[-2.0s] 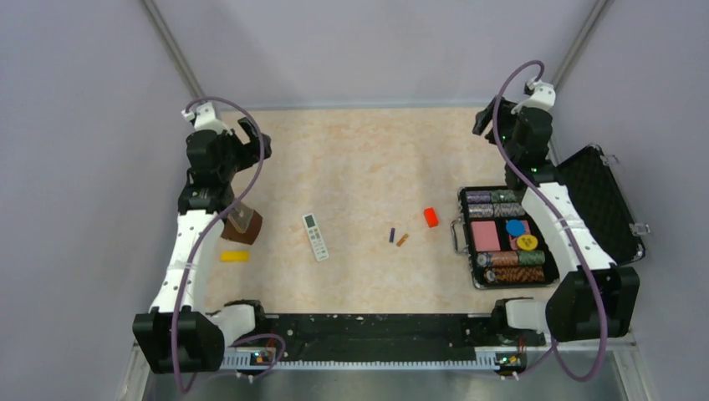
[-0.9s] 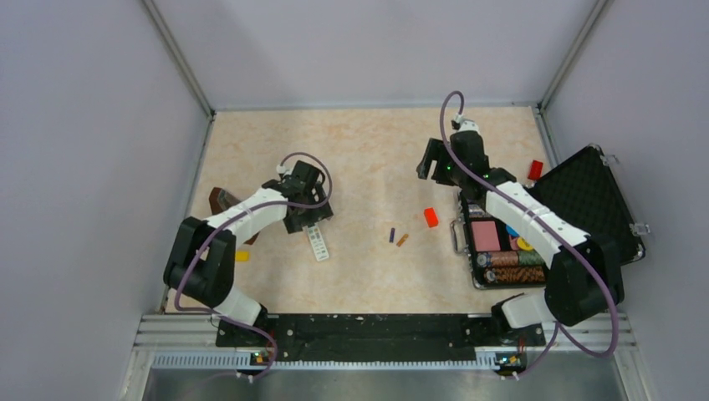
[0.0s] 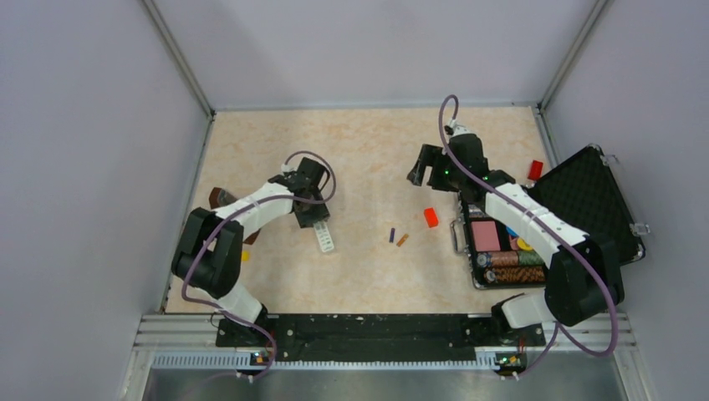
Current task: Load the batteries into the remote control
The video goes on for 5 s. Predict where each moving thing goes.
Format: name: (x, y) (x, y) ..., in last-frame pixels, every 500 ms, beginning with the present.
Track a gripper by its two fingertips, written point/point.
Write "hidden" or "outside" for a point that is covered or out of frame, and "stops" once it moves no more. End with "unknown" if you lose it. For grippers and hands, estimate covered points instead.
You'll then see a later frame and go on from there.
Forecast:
white remote control: (321, 229) (350, 157) (360, 132) (354, 134) (350, 135) (348, 138) (346, 140) (341, 130) (337, 124) (338, 128) (336, 132)
white battery cover: hidden hidden hidden hidden hidden hidden (357, 154) (355, 144) (355, 137) (356, 140) (354, 144)
robot's left gripper: (314, 224)/(324, 219) (348, 134)/(356, 133) (362, 119)/(367, 120) (350, 120)/(367, 122) (332, 125)/(351, 123) (340, 143)/(356, 139) (351, 144)/(355, 142) (334, 118)/(337, 116) (335, 114)/(337, 111) (336, 118)/(338, 115) (335, 124)/(336, 121)
robot's right gripper: (408, 176)/(433, 180) (370, 157)/(379, 152) (357, 154)/(356, 150) (352, 150)/(354, 146) (348, 168)/(356, 161) (352, 168)/(360, 160) (352, 169)/(363, 159) (373, 121)/(395, 120) (354, 124)/(360, 135) (346, 128)/(348, 138) (343, 138)/(343, 142)

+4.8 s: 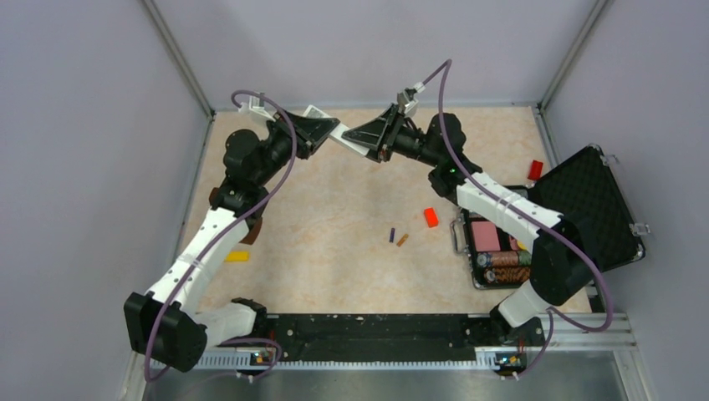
white remote control: (337, 131) (335, 134) (332, 136) (331, 147) (331, 165) (323, 184) (328, 193) (341, 193) (336, 192) (332, 193) (327, 193)
white battery cover: (354, 143) (353, 145) (351, 149) (347, 162) (351, 176) (363, 194) (369, 202) stops
robot's left gripper: (336, 123)/(337, 119) (332, 124)/(333, 121) (329, 126)/(331, 123) (328, 139)/(331, 137) (328, 153)/(332, 151) (318, 181)/(322, 179) (320, 183)/(325, 181) (342, 182)/(345, 182) (336, 178)/(339, 179) (330, 182)/(334, 183) (326, 183)/(330, 183)
robot's right gripper: (343, 135)/(344, 142) (342, 138)/(342, 141) (342, 144)/(343, 151) (337, 154)/(342, 167) (341, 168)/(348, 181) (356, 183)/(368, 196) (392, 194)/(400, 197) (403, 225)/(419, 229) (402, 231)/(411, 236) (399, 233)/(404, 235) (404, 235)/(405, 236)

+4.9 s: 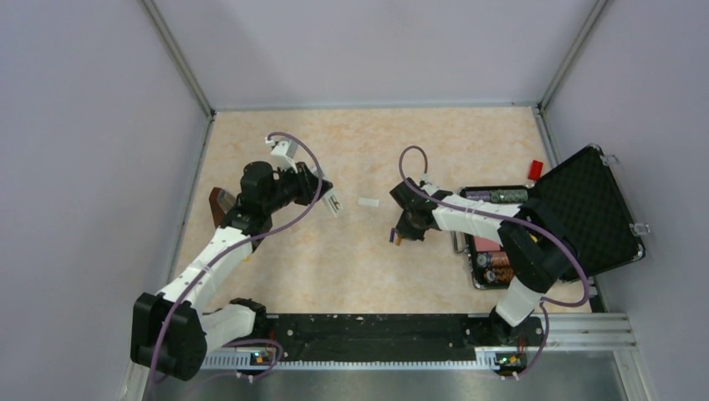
white remote control: (327, 193) (327, 196) (323, 193) (316, 181) (302, 172) (285, 170) (282, 168) (282, 167) (282, 167) (293, 163) (310, 160)
orange battery: (399, 238) (418, 243) (415, 245) (415, 245) (415, 245) (415, 245) hidden hidden hidden hidden (374, 165)
robot's left gripper: (326, 183)/(331, 183) (325, 186)/(329, 186) (322, 183)/(326, 183) (318, 181)/(322, 181) (293, 161)/(298, 160) (279, 163)/(284, 161) (276, 162)/(280, 160) (276, 161)/(280, 159) (276, 161)/(280, 159) (278, 159)/(282, 156) (309, 143)/(312, 144)
robot's right gripper: (402, 234)/(403, 235) (421, 239)/(422, 240) (420, 236)/(425, 243) (405, 188)/(415, 186) (405, 231)/(410, 218) (410, 243)/(412, 229) (413, 247)/(414, 233) (414, 248)/(414, 237) (410, 240)/(411, 239) (402, 226)/(403, 225) (376, 160)/(376, 160)

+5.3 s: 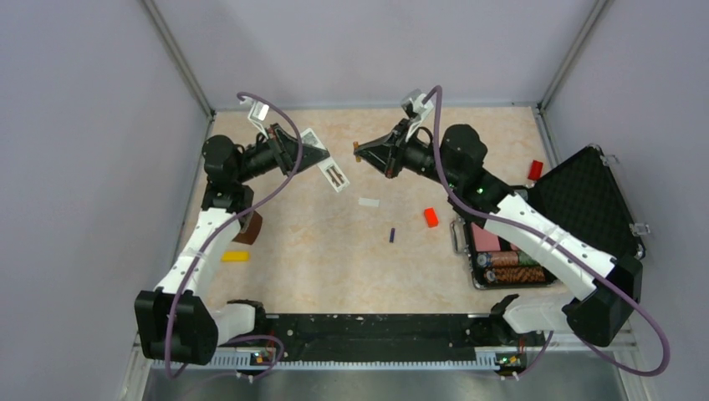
white remote control: (325, 161) (322, 145) (323, 143) (325, 147) (325, 147) (325, 151) (327, 154) (326, 156) (324, 151) (323, 147) (323, 141)
orange battery: (357, 151) (337, 164) (335, 156) (337, 161) (336, 162) (336, 164) (337, 169) (336, 170) (336, 165) (336, 161) (337, 155)
robot's left gripper: (326, 149)/(327, 150) (327, 137)/(328, 137) (328, 135)/(329, 134) (330, 138)/(331, 137) (331, 137)/(331, 137) (331, 140)/(331, 139) (331, 144)/(332, 144) (331, 144)/(332, 144) (330, 141)/(330, 140) stops
robot's right gripper: (355, 149)/(356, 148) (330, 169)/(330, 168) (332, 154)/(333, 153) (333, 156)/(334, 155) (333, 159)/(334, 159) (333, 163)/(334, 162) (334, 168)/(334, 167) (333, 170)/(334, 169) (334, 168)/(337, 165) (331, 173)/(343, 162) (338, 168)/(357, 154)

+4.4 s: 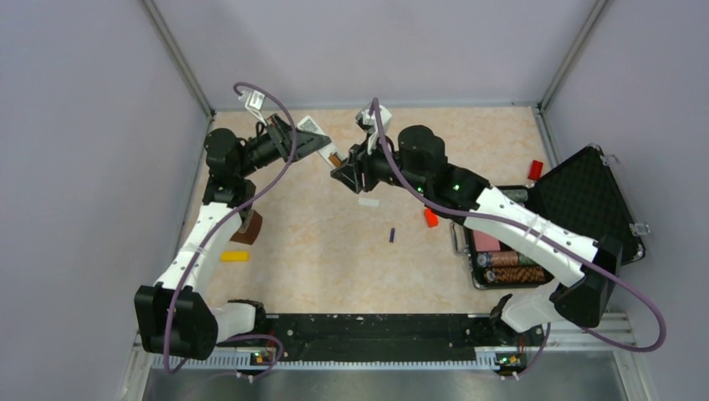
white remote control: (323, 147) (323, 142) (323, 136) (323, 132) (324, 130) (324, 134) stops
orange battery: (336, 162) (337, 156) (338, 150) (338, 146) (339, 145) (340, 148) (340, 148) (339, 146) (339, 145) (339, 147) (340, 152)
robot's left gripper: (328, 138)/(329, 137) (328, 136)/(329, 136) (326, 128)/(327, 127) stops
robot's right gripper: (332, 171)/(341, 163) (336, 171)/(354, 157) (351, 140)/(374, 142) (334, 133)/(347, 145) (329, 128)/(342, 141) (325, 131)/(338, 142) (325, 138)/(334, 145) stops

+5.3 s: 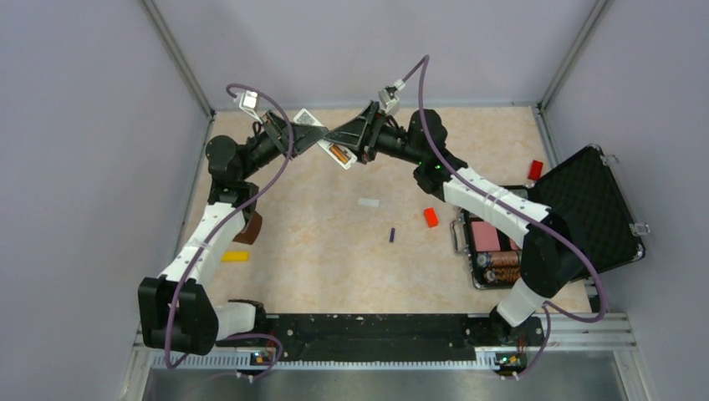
white remote control: (325, 138) (325, 138) (326, 138) (327, 138) (328, 145) (324, 154) (322, 158) (321, 160) (319, 160) (315, 161) (312, 162)
orange battery: (340, 154) (340, 155) (341, 155) (342, 154) (341, 161) (336, 167) (334, 171) (332, 172) (330, 173) (325, 173) (322, 172)
robot's left gripper: (327, 129)/(327, 128) (327, 129)/(327, 128) (326, 128)/(327, 127) (328, 128)/(328, 127) (329, 135)/(331, 135) (324, 146)/(326, 145) (320, 152)/(323, 151) (318, 153)/(321, 152) (315, 155)/(319, 153) (312, 155)/(316, 153) (307, 155)/(311, 153)
robot's right gripper: (324, 135)/(330, 146) (332, 144)/(337, 150) (334, 146)/(336, 148) (334, 146)/(339, 150) (367, 132)/(376, 140) (394, 203)/(408, 204) (390, 230)/(402, 228) (387, 232)/(401, 229) (390, 233)/(407, 232) (385, 240)/(399, 240) (388, 234)/(393, 234)

